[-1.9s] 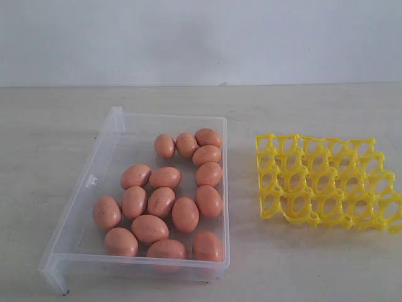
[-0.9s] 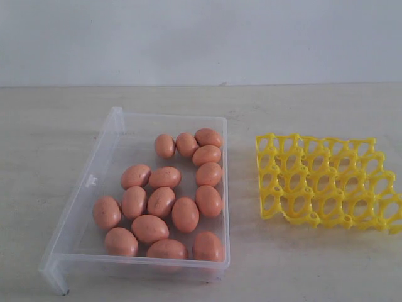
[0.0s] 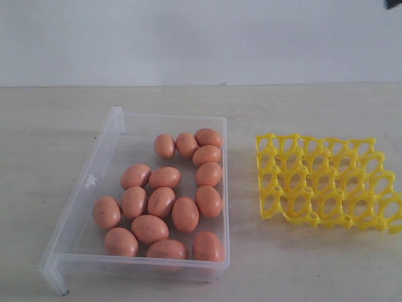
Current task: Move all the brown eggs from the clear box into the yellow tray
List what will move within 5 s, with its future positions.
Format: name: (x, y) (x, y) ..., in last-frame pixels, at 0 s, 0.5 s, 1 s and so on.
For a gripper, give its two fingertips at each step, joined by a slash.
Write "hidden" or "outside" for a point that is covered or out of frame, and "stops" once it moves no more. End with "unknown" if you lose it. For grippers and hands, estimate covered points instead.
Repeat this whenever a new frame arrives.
brown egg: (165, 178) (165, 178) (165, 178) (165, 178) (165, 178) (165, 168) (165, 164) hidden (151, 104) (224, 72) (309, 44)
robot's right gripper: outside (193, 141)/(193, 141) (158, 180)/(172, 150) (152, 182)/(152, 149) (149, 189)/(152, 157) (164, 179)/(175, 151) (158, 173)/(171, 147) (158, 180)/(171, 160) (142, 134)/(159, 115) (270, 27)/(302, 36) (297, 50)/(306, 59)

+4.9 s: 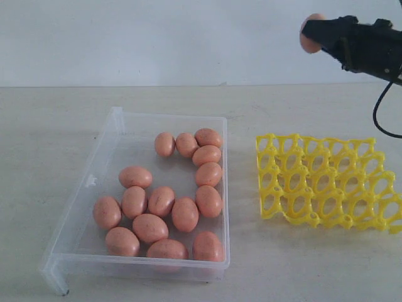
brown egg: (312, 33) (294, 86) (281, 129) (282, 134) (284, 138) stops
robot's right gripper: (306, 28)/(318, 38) (283, 107)/(292, 111) (271, 131)/(285, 128) (274, 135)/(291, 133) (273, 129)/(292, 128) (279, 86)/(301, 85) (267, 15)/(267, 15) (180, 79)/(180, 79) (143, 164)/(143, 164) (139, 207)/(173, 189) (147, 193)/(181, 186)

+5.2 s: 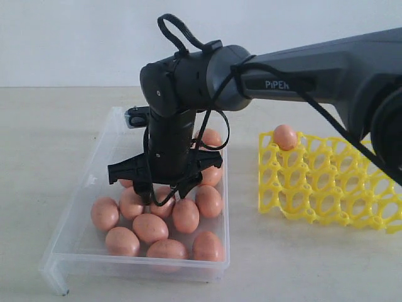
brown egg: (162, 202) (157, 199) (145, 152) (142, 35) hidden hidden hidden hidden (316, 109) (315, 124) (314, 132)
brown egg: (150, 229) (151, 228) (155, 220) (159, 217) stops
brown egg: (122, 243) (123, 242) (132, 238) (136, 236) stops
brown egg: (135, 178) (135, 178) (136, 177) (137, 175) (147, 168) (160, 166) (173, 165) (179, 170) (183, 177) stops
brown egg: (132, 203) (124, 205) (126, 205) (135, 196) stops
brown egg: (105, 213) (96, 216) (96, 216) (110, 214) (113, 214) stops
robot's right gripper: (148, 200)/(182, 194) (139, 204)/(168, 201) (131, 174)/(160, 169) (98, 14)/(136, 7) (231, 15)/(268, 2) outside outside (292, 83)/(301, 87) (303, 106)/(317, 106) (303, 124)/(316, 122) (304, 128)/(318, 125)

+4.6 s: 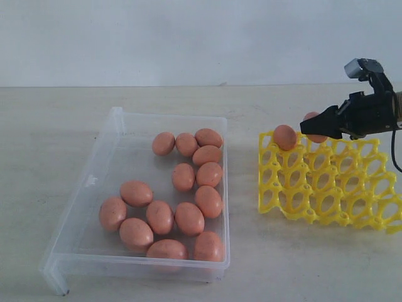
brown egg: (315, 127) (314, 133) (312, 139) stops
brown egg: (160, 217) (160, 217) (160, 217) (160, 217) (160, 217) (160, 217) (160, 217) (160, 217) (160, 217) (162, 216) (141, 155)
brown egg: (136, 235) (136, 235) (136, 235) (136, 235) (136, 235) (136, 235) (136, 235) (136, 235) (136, 235) (120, 244) (109, 251)
brown egg: (113, 214) (113, 214) (113, 214) (113, 214) (113, 214) (113, 214) (113, 214) (113, 214) (113, 214) (114, 215) (121, 219)
brown egg: (190, 219) (190, 219) (190, 219) (190, 219) (190, 219) (190, 219) (190, 219) (190, 219) (190, 219) (189, 224) (189, 228)
robot's right gripper: (303, 127)/(316, 124) (305, 127)/(319, 125) (302, 122)/(317, 120) (320, 53)/(321, 53) (169, 4)/(169, 4) (182, 106)/(182, 106) (158, 192)/(158, 192) (150, 187)/(150, 187) (131, 201)/(163, 181) (146, 228)/(179, 210) (146, 222)/(172, 207)

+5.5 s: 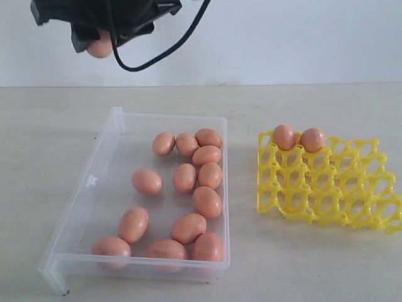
brown egg: (100, 42) (100, 54) hidden hidden (347, 76) (346, 103) (344, 123) (341, 128) (337, 133) (334, 138) (334, 138)
brown egg: (111, 252) (115, 246) (119, 238) (131, 233) (146, 225) (149, 223) stops
brown egg: (147, 182) (159, 170) (168, 164) stops
brown egg: (133, 224) (150, 229) (154, 226) (157, 218) (170, 209) (173, 207) stops
robot's right gripper: (77, 47)/(114, 42) (40, 59)/(81, 45) (265, 12)/(296, 13) outside (356, 18)/(363, 33) (337, 105)/(352, 110) (318, 133)/(336, 132) (326, 130)/(345, 130) (323, 129)/(345, 129) (341, 6)/(349, 8) (205, 7)/(205, 7)

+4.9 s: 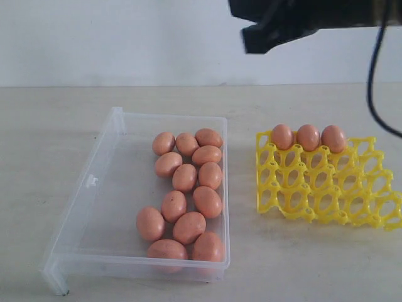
brown egg: (150, 223) (150, 223) (150, 223) (148, 222) (145, 219) (141, 217) (108, 187) hidden hidden hidden hidden
robot's right gripper: (228, 1)/(228, 1) (168, 125)/(169, 125) (94, 163)/(118, 138) (120, 229)/(150, 203) (128, 238)/(155, 214) (127, 233)/(151, 209) (98, 209)/(125, 187) (58, 118)/(95, 108) (151, 83)/(185, 79) outside outside

